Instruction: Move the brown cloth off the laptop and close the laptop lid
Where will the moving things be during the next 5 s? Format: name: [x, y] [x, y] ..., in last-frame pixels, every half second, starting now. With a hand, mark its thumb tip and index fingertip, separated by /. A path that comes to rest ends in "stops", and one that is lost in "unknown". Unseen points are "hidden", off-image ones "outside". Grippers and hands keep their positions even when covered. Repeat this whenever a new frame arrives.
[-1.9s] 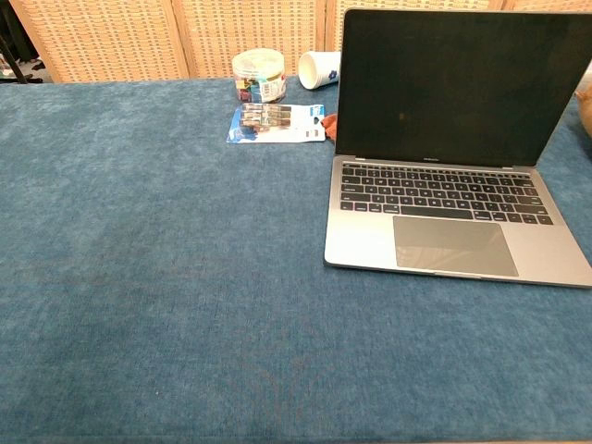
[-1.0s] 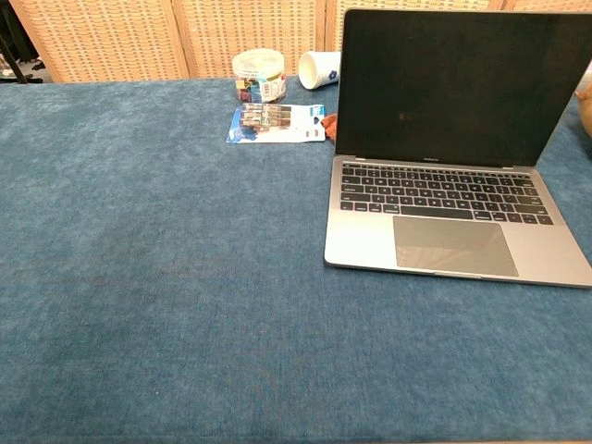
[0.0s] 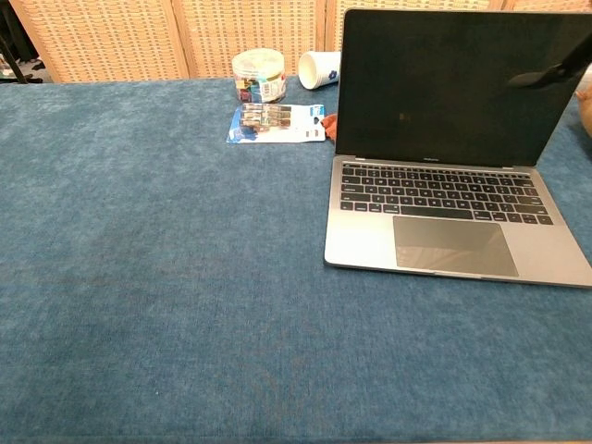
silver laptop: [456, 148] [456, 148] [456, 148] [457, 149] [457, 150] [457, 151] [457, 152] [457, 154] [458, 154] [458, 156] [459, 165]
black and white robot hand: [510, 83]/[476, 0] [444, 103]/[384, 20] [469, 58]/[421, 0] [488, 92]/[426, 12] [493, 97]/[428, 15] [492, 98]/[427, 16] [496, 98]/[430, 18] [500, 100]/[432, 22] [506, 102]/[435, 25] [521, 99]/[443, 27] [556, 129]/[468, 49]

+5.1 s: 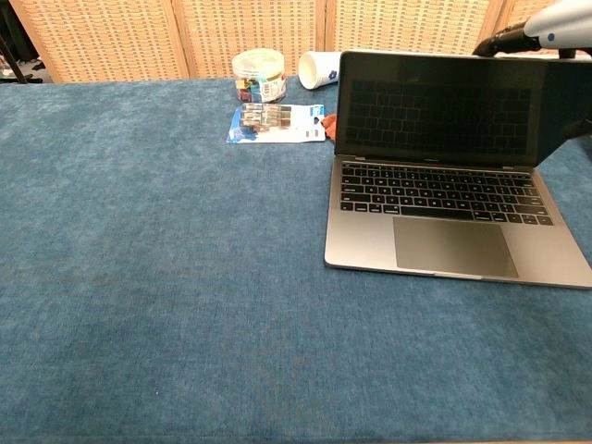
silver laptop: [459, 166] [458, 179] [457, 189] [454, 208] [453, 218] [451, 220] stops
black and white robot hand: [563, 135]/[474, 54] [590, 164]/[499, 82] [590, 183]/[508, 102] [590, 221]/[509, 146] [590, 245]/[513, 178] [590, 273]/[520, 210] [590, 296]/[518, 239] [590, 316]/[512, 265] [590, 328]/[511, 280] [590, 326]/[510, 277] [590, 273]/[504, 212]

